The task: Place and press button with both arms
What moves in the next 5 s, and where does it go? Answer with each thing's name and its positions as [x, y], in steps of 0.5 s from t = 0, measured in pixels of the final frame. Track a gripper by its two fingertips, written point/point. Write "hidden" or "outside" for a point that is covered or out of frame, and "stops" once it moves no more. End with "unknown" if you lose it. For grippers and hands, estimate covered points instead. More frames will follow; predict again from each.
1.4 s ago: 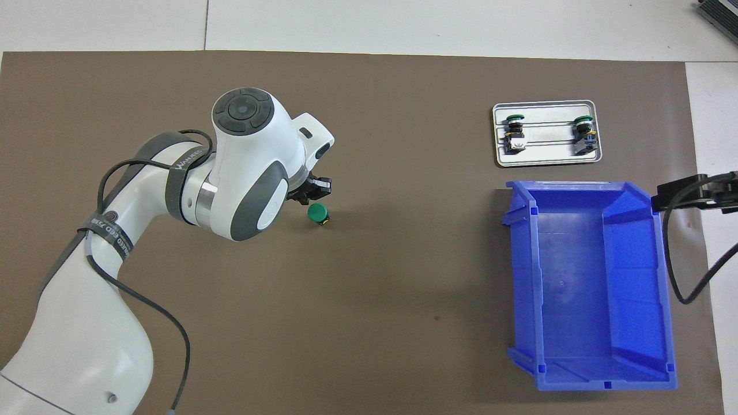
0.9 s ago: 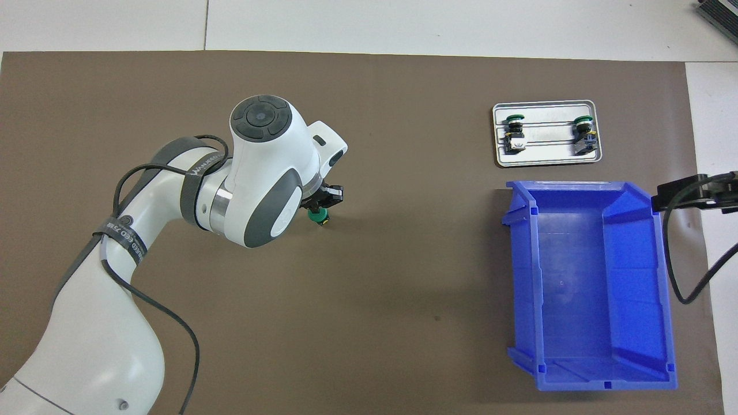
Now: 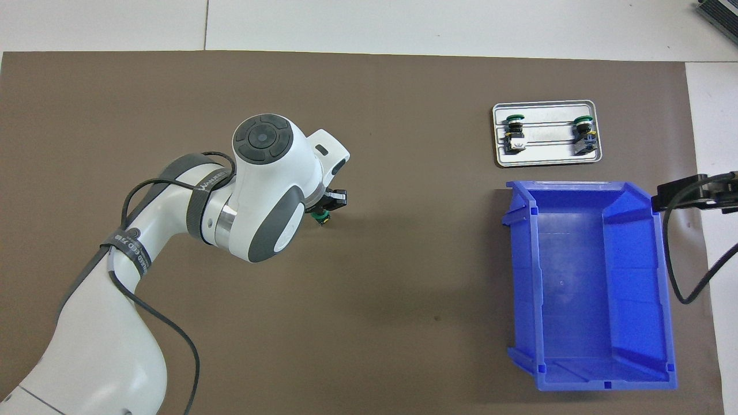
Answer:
robot's left gripper: [322, 208]/[321, 208] [314, 205]/[314, 205] [244, 176]/[243, 176] [127, 178]/[98, 183] [102, 180]/[32, 185] [94, 182]/[23, 185] [116, 191]/[50, 194] [122, 209]/[58, 211] stops
robot's right gripper: [723, 206]/[658, 204] [723, 206]/[658, 204] [723, 206]/[658, 204] [723, 206]/[658, 204] [723, 206]/[657, 205] [674, 201]/[610, 201] [468, 195]/[416, 186] [364, 216]/[325, 194] [338, 223]/[303, 200] [329, 220]/[306, 206] [332, 207]/[319, 199]

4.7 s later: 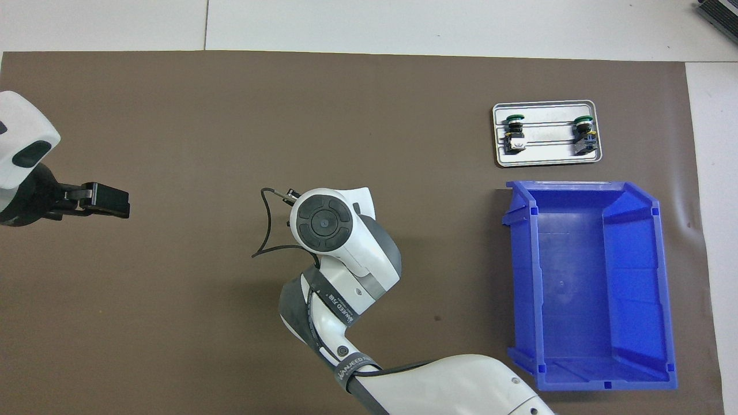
green push button: hidden hidden [481, 161] hidden hidden hidden hidden [572, 224] stops
robot's right gripper: [328, 218]/[309, 206] [347, 189]/[334, 180] [470, 162]/[452, 159] [573, 182]/[555, 182] [577, 218]/[561, 218] [575, 223]/[560, 223] [583, 223]/[553, 224] [611, 205]/[566, 202] [681, 192]/[625, 184] outside/[707, 203] outside/[682, 204]

